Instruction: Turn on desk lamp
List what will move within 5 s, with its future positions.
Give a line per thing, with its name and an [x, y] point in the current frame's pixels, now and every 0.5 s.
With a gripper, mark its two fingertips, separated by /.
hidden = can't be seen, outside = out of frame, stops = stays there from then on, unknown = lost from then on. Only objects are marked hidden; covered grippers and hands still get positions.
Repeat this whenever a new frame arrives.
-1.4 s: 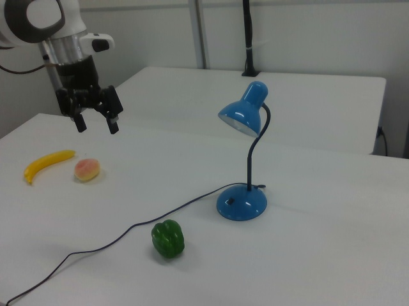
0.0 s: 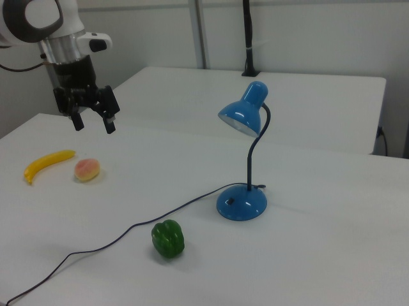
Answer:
gripper: [118, 133]/[91, 131] [115, 137]/[97, 135] [107, 140]/[107, 140] [114, 152]/[114, 152] [147, 174]/[147, 174] [183, 199]/[183, 199] [211, 207]/[211, 207] [224, 199]/[224, 198] [234, 197]/[234, 196] [240, 199]/[240, 199] [241, 199]/[241, 199]

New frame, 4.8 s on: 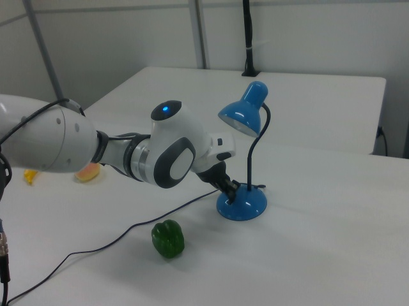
gripper: [241, 199]/[241, 199] [241, 199]/[241, 199] [242, 199]/[242, 199] [242, 199]/[242, 199] [243, 198]/[243, 198] [244, 198]/[243, 198] [236, 202]/[235, 202] [197, 187]/[197, 187] [137, 161]/[137, 161] [114, 137]/[113, 137] [123, 134]/[102, 132]

